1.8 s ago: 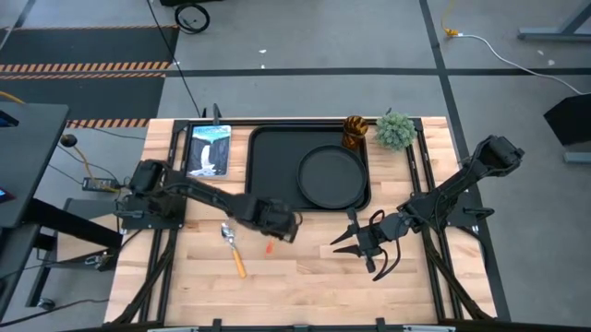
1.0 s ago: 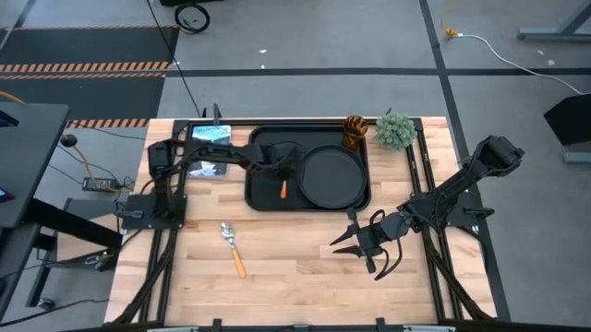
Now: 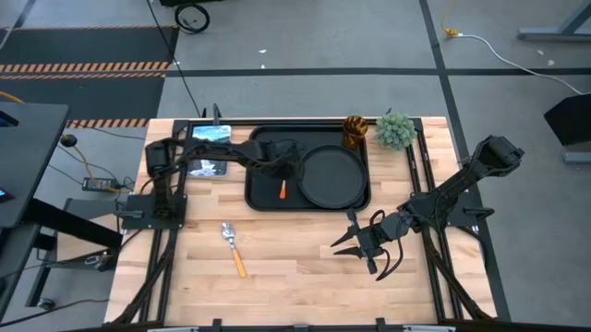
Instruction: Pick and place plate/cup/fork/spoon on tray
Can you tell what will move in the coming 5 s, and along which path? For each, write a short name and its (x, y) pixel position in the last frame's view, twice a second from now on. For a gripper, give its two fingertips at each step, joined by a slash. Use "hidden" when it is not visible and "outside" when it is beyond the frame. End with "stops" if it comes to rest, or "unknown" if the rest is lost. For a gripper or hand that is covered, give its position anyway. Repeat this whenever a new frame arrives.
spoon with yellow-orange handle: (234, 250) (234, 250) (234, 250) (234, 250) (234, 250) (237, 245) (242, 235) (248, 225) (255, 209) (262, 189) (268, 173)
robot's left gripper: (283, 177)/(289, 177) (280, 238)/(285, 241) (244, 266)/(251, 268) (233, 256)/(240, 256) (230, 257)/(240, 257) (234, 259)/(240, 260) (234, 259)/(238, 260) (240, 246)/(244, 247) (258, 206)/(261, 207) (264, 180)/(267, 180) (266, 181)/(269, 182)

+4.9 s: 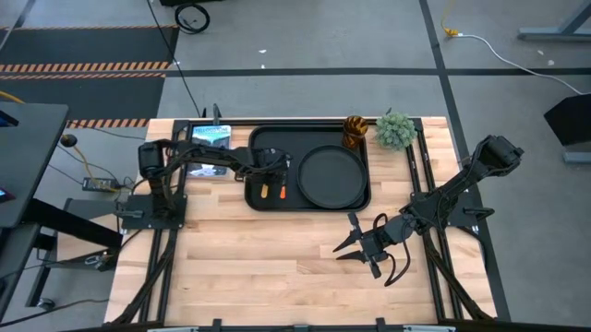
robot's left gripper: (266, 181)/(269, 181) (265, 181)/(272, 182) (266, 182)/(273, 184) (257, 166)/(262, 166) (248, 163)/(252, 166) (262, 144)/(262, 144) (264, 144)/(264, 144) (255, 135)/(255, 135) stops
robot's right gripper: (337, 259)/(334, 252) (337, 259)/(334, 252) (341, 246)/(338, 239) (351, 215)/(349, 209) (357, 211)/(355, 209) (353, 202)/(353, 202) (358, 189)/(358, 189) (365, 178)/(365, 178) (375, 173)/(375, 173) stops

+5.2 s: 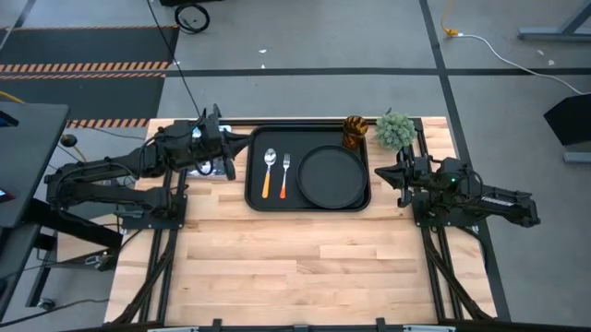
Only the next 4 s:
robot's left gripper: (254, 136)/(254, 137) (251, 164)/(251, 165) (229, 198)/(229, 199) (227, 212)/(226, 213) stops

